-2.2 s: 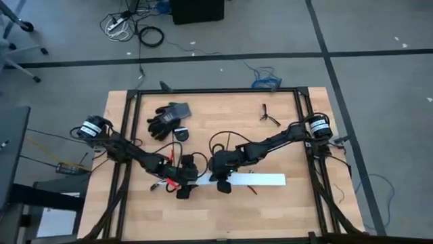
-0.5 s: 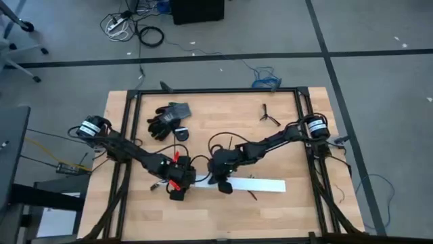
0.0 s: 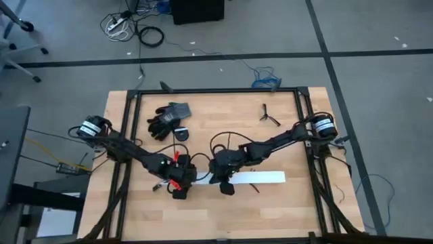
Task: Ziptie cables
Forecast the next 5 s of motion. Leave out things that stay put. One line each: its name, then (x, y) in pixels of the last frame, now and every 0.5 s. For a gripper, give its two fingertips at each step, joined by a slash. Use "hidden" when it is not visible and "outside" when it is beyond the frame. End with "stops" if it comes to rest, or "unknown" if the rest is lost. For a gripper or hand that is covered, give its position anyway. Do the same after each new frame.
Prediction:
white cable duct cover: (242, 178) (241, 172) (237, 175) (234, 178) stops
right gripper: (209, 184)/(209, 181) (217, 178)/(217, 174) (213, 180)/(213, 177) (209, 183)/(209, 180) stops

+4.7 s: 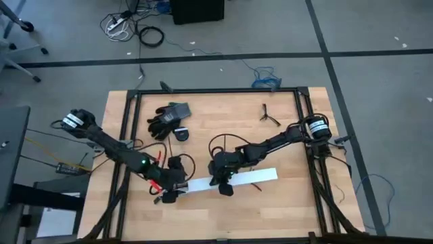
white cable duct cover: (234, 180) (234, 180) (233, 179) (232, 180) (231, 180) (231, 180) (228, 181) (225, 182) stops
left gripper: (187, 192)/(186, 182) (184, 192)/(183, 181) (183, 191)/(183, 179) (184, 191)/(184, 178) (184, 190)/(184, 178) (184, 190)/(184, 178) (184, 190)/(184, 178) (184, 191)/(184, 177) (182, 192)/(182, 177) (175, 191)/(176, 178) (175, 190)/(175, 178)

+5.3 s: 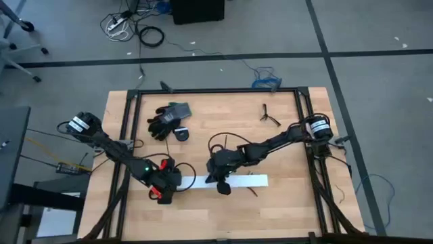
right gripper: (205, 184)/(205, 181) (208, 185)/(208, 182) (204, 185)/(204, 182) (204, 185)/(204, 182) (204, 184)/(204, 182) (201, 184)/(201, 182) (198, 185)/(198, 183) (196, 187)/(196, 184) (195, 188)/(195, 185) (195, 189)/(195, 187) (197, 192)/(197, 189)

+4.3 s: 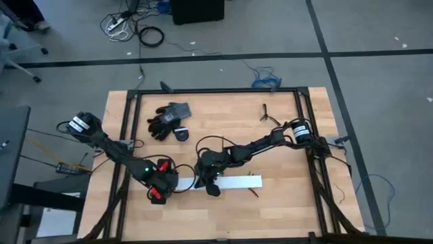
white cable duct cover: (218, 182) (220, 186) (223, 189) (222, 191) (222, 187) (222, 185) (221, 183) (221, 183) (223, 190) stops
white slotted cable duct base: (205, 184) (207, 187) (209, 190) (209, 191) (209, 187) (209, 186) (208, 185) (209, 185) (211, 190) stops
cable bundle: (205, 185) (207, 188) (209, 190) (209, 192) (209, 188) (209, 187) (208, 186) (209, 186) (211, 191) stops
black zip tie: (223, 161) (225, 165) (227, 168) (228, 170) (228, 166) (226, 164) (224, 163) (224, 163) (229, 169) stops

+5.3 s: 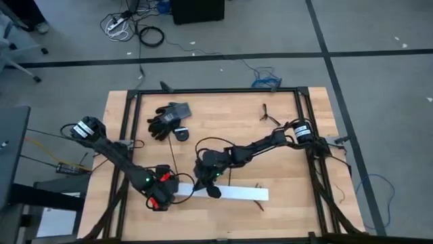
white cable duct cover: (224, 192) (223, 185) (221, 181) (215, 183) (216, 182) (217, 182) (214, 183) (210, 185) stops
black zip tie: (231, 171) (228, 164) (225, 159) stops
right gripper: (194, 191)/(193, 188) (201, 187)/(201, 184) (206, 184)/(205, 181) (197, 186)/(196, 184) (195, 184)/(194, 181) (204, 182)/(204, 179) (207, 184)/(206, 181) stops

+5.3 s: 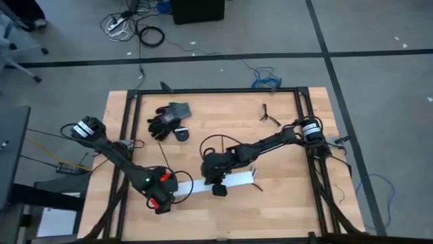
white cable duct cover: (210, 184) (210, 183) (210, 183) (210, 183) (213, 191) (213, 192) (213, 191) (213, 188) (214, 172) (215, 159) (215, 157)
white slotted cable duct base: (210, 185) (210, 184) (210, 184) (210, 184) (213, 192) (213, 193) (213, 193) (213, 189) (214, 174) (215, 161) (215, 159)
cable bundle: (210, 186) (210, 185) (210, 185) (210, 185) (213, 193) (214, 194) (213, 193) (214, 190) (215, 174) (215, 161) (216, 159)
black zip tie: (168, 167) (169, 166) (170, 166) (170, 166) (179, 163) (182, 163) (182, 165) (182, 163) (184, 152) (185, 138) (184, 135)
black zip tie: (224, 159) (224, 159) (225, 159) (225, 159) (235, 170) (237, 172) (236, 172) (236, 169) (235, 155) (235, 143) (235, 141)
left gripper: (174, 196)/(172, 184) (174, 196)/(172, 183) (174, 195)/(172, 183) (175, 195)/(173, 182) (177, 192)/(179, 180) (178, 190)/(181, 178) (178, 191)/(181, 179) (179, 188)/(182, 176) (184, 176)/(187, 164) (189, 162)/(189, 150) (193, 151)/(189, 140)
right gripper: (205, 185)/(204, 182) (204, 186)/(203, 183) (203, 186)/(202, 183) (202, 182)/(202, 179) (215, 187)/(215, 181) (221, 194)/(221, 185) (223, 201)/(225, 189) (224, 197)/(226, 185) (225, 181)/(227, 168) (227, 165)/(228, 153) (231, 159)/(232, 147)

